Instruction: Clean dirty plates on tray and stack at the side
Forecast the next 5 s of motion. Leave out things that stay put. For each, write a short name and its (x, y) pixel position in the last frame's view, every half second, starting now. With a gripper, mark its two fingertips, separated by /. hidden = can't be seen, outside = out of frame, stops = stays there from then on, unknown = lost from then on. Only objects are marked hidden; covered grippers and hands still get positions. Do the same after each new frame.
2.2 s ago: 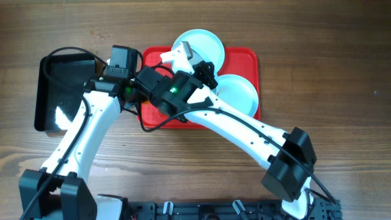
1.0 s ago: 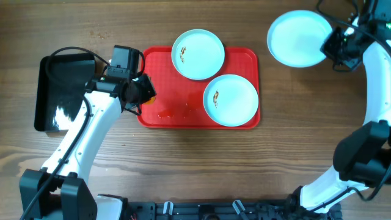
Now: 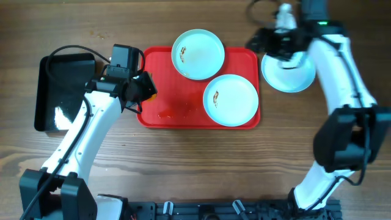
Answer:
light blue plate: (198, 54) (198, 54) (198, 54) (190, 58) (181, 62) (176, 75) (174, 90) (172, 94) stops
orange sponge: (149, 92) (149, 92) (150, 92) (150, 91) (150, 91) (152, 91) (159, 91) (172, 93) (177, 96) (176, 97) (169, 97)
robot's left gripper: (149, 89)/(149, 89) (149, 89)/(149, 89) (149, 89)/(149, 89) (149, 89)/(149, 89) (149, 89)/(149, 89) (150, 84)/(150, 84) (158, 91)/(158, 91) (161, 90)/(169, 88) (172, 91)/(178, 90) (175, 95)/(177, 95) (170, 96)/(170, 96)
robot's right gripper: (241, 47)/(262, 52) (218, 51)/(236, 53) (222, 53)/(230, 55) (221, 58)/(226, 59) (210, 61)/(211, 61) (198, 82)/(199, 82) (199, 89)/(199, 89) (196, 91)/(196, 91) stops

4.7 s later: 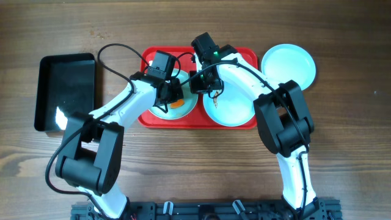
light blue plate: (172, 94) (172, 94) (169, 96) (170, 96) (172, 95) (172, 95) (181, 78) (202, 47) (212, 40) (223, 39) (229, 39)
orange sponge: (176, 97) (165, 97) (156, 95) (158, 90) (173, 101) (156, 105) (159, 93) (161, 98) (161, 100) (162, 100) (164, 100)
robot's left gripper: (175, 95)/(175, 95) (167, 96)/(167, 96) (141, 99)/(141, 99) (151, 85)/(151, 85) (172, 100)/(172, 100) (148, 102)/(148, 102) (153, 87)/(153, 87) (158, 92)/(158, 92) (157, 93)/(157, 93) (159, 93)/(159, 93) (161, 94)/(161, 94)
robot's right gripper: (196, 91)/(196, 91) (196, 92)/(196, 92) (192, 94)/(192, 94) (195, 93)/(195, 93) (197, 92)/(197, 92) (197, 92)/(197, 92) (206, 77)/(206, 77) (228, 37)/(228, 37) (225, 25)/(226, 25) (233, 23)/(233, 23) (229, 28)/(229, 28)

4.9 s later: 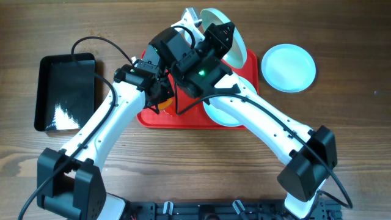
light blue plate: (224, 38) (250, 42) (277, 45) (296, 52) (292, 62) (289, 68) stops
light blue plate: (230, 100) (230, 100) (230, 100) (230, 100) (230, 100) (230, 100) (230, 100) (230, 100) (230, 100) (228, 100) (221, 100)
robot's right gripper: (231, 26)/(231, 26) (226, 45)/(226, 45) (290, 46)/(290, 46) (322, 67)/(323, 67) (298, 61)/(314, 74) (246, 77)/(258, 76) (253, 90)/(264, 88) (253, 94)/(263, 94) (250, 101)/(259, 100) (249, 102)/(256, 102) (245, 98)/(252, 99)

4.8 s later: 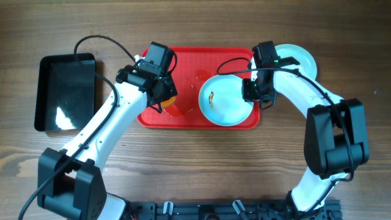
light blue plate: (226, 100) (214, 100) (201, 100) (191, 100) (191, 100) (191, 100) (189, 100) (190, 100) (191, 100) (190, 100) (202, 87)
orange sponge: (167, 98) (172, 98) (177, 98) (181, 98) (185, 99) (188, 100) (177, 99) (181, 95) (178, 102) (176, 102) (188, 91)
robot's left gripper: (164, 91)/(164, 91) (165, 90)/(165, 90) (173, 87)/(173, 87) (185, 90)/(185, 90) (191, 94)/(191, 94) (186, 96)/(186, 96) (169, 93)/(169, 93) (179, 84)/(179, 84) (188, 104)/(188, 104) (164, 101)/(164, 101) (158, 80)/(158, 80)
robot's right gripper: (246, 98)/(253, 98) (243, 96)/(243, 96) (218, 101)/(218, 101) (217, 100)/(217, 100) (217, 101)/(217, 101) (217, 101)/(217, 101) (215, 102)/(216, 102) (217, 102)/(217, 102) (217, 102)/(217, 102) (216, 102)/(216, 102) (227, 87)/(227, 87)

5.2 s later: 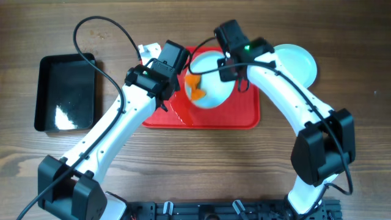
light blue plate: (210, 79) (215, 73) (205, 90) (202, 97) (200, 97) (176, 95) (166, 94) (165, 94) (175, 94) (219, 60) (246, 40)
orange sponge: (194, 87) (198, 81) (191, 99) (188, 106) (181, 105) (158, 100) (149, 94) (148, 92) (148, 93) (151, 92) (152, 92)
robot's left gripper: (158, 80)/(158, 80) (165, 86)/(187, 80) (178, 97)/(199, 92) (180, 104)/(198, 99) (187, 102)/(187, 102) (152, 101)/(152, 101) (152, 80)/(152, 80) (144, 86)/(144, 86) (144, 88)/(144, 88) (147, 87)/(147, 87) (150, 86)/(150, 86)
robot's right gripper: (236, 69)/(236, 69) (241, 60)/(241, 60) (228, 83)/(228, 83) (226, 91)/(226, 90) (226, 91)/(226, 91) (225, 92)/(225, 92) (209, 84)/(212, 84) (187, 93)/(195, 93) (198, 96)/(198, 96) (245, 46)/(245, 46) (271, 35)/(271, 35)

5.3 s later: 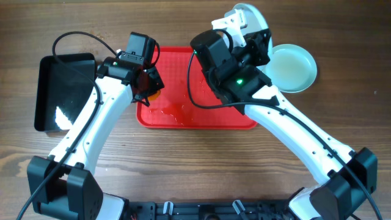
light blue plate: (249, 37) (247, 55) (260, 59) (296, 56) (294, 60) (291, 65) stops
orange sponge: (153, 92) (153, 92) (154, 92) (155, 92) (120, 93) (85, 94) (66, 97) (72, 102) stops
robot's left gripper: (151, 86)/(151, 86) (151, 87)/(152, 87) (152, 87)/(152, 87) (152, 87)/(152, 87) (153, 84)/(153, 84) (88, 81)/(88, 81) (53, 100)/(60, 88) (73, 106)/(86, 80) stops
robot's right gripper: (269, 31)/(269, 31) (267, 50)/(267, 50) (298, 59)/(298, 59) (321, 70)/(321, 70) (278, 59)/(297, 75) (218, 79)/(239, 86) (189, 91)/(213, 91) (202, 84)/(231, 78) (202, 120)/(235, 108) (213, 132)/(247, 122) (233, 134)/(268, 121)

